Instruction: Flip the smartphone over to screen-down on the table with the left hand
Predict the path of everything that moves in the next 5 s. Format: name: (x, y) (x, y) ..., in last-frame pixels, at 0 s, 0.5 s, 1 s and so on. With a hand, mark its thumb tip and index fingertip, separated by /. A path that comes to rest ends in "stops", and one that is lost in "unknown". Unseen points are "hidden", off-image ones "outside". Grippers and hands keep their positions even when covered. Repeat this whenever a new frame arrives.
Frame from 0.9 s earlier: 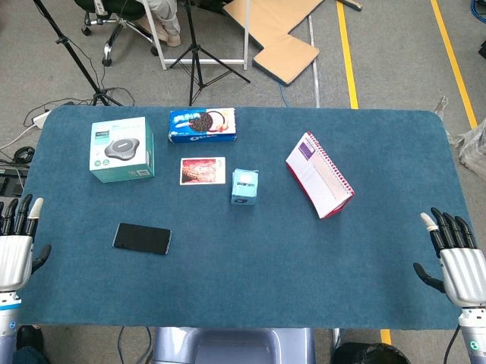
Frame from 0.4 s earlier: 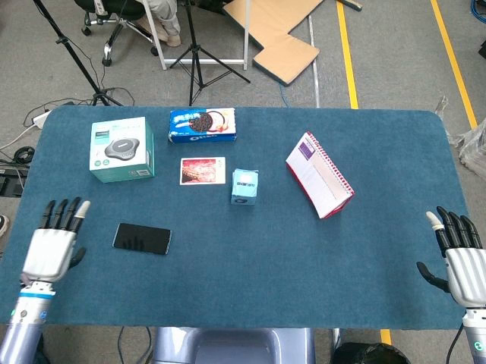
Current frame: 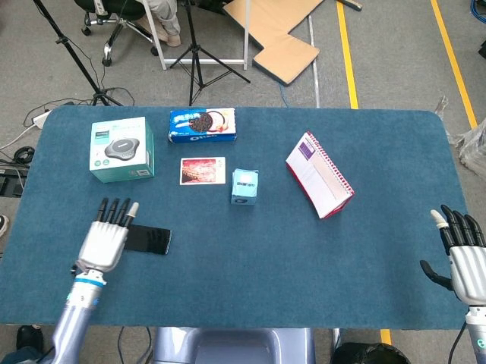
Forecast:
light blue smartphone: (142, 238) (142, 238) (142, 238) (142, 238) (143, 240) (151, 239) (164, 238) (174, 239) (177, 240) (181, 243) (172, 243)
left robot hand: (124, 247)/(136, 203) (154, 249)/(166, 215) (151, 250)/(162, 215) (154, 253)/(167, 221) (154, 254)/(165, 225) (161, 254)/(172, 224) (170, 252)/(177, 219) (173, 251)/(178, 217) (172, 249)/(177, 216) (173, 251)/(179, 218) (171, 255)/(175, 212)

